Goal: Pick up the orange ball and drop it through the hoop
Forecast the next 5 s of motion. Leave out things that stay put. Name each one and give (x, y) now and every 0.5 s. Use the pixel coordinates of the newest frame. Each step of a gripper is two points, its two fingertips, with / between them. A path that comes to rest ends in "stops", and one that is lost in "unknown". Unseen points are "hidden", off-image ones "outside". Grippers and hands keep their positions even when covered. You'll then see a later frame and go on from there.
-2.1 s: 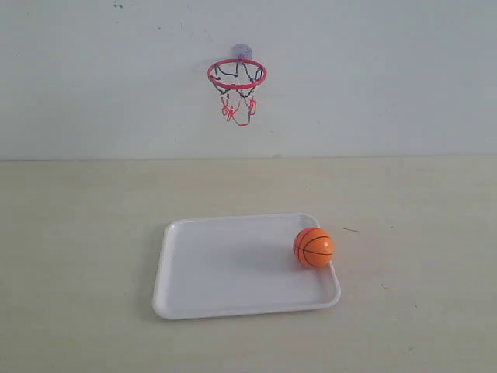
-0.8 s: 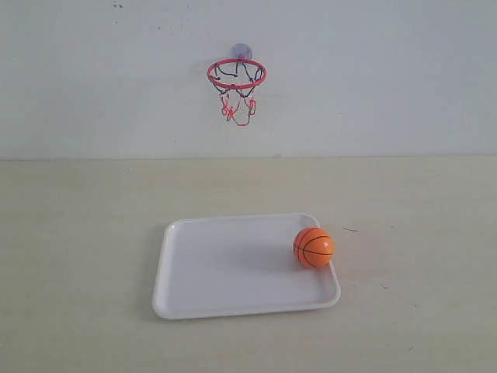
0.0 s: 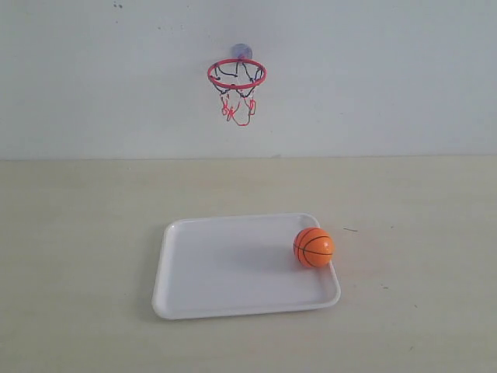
small orange basketball: (314, 248) (314, 248) (314, 248) (314, 248) (314, 248) (314, 248) (313, 247) (312, 243) (308, 241) (292, 123) (261, 57)
robot's right gripper: outside outside (437, 320)/(437, 320) (382, 181)/(402, 180) (299, 220)/(343, 215) (299, 235)/(340, 230) (294, 248)/(337, 242) (284, 237)/(327, 229) (291, 255)/(324, 249) (276, 132)/(312, 128) (240, 40)/(275, 40)

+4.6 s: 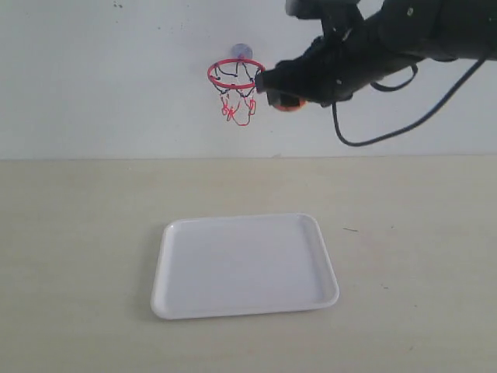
small orange basketball: (288, 94) (254, 47) (245, 31) (240, 38) (227, 101) (213, 165) (221, 180) (242, 169) (255, 174) (255, 184) (249, 188)
robot's right gripper: (270, 103)/(305, 100) (236, 36)/(269, 37) (228, 42)/(260, 43) (227, 36)/(262, 34) (222, 36)/(261, 30) (261, 90)/(296, 87) (317, 156)/(355, 161) (365, 326)/(415, 335) outside outside outside

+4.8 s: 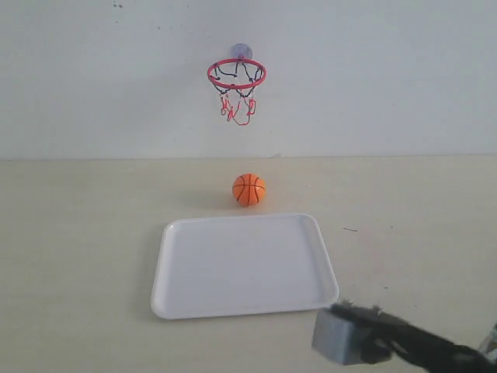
small orange basketball: (248, 190) (250, 186) (252, 183) stops
robot's right gripper: outside outside (417, 315)/(418, 314) outside outside outside stops

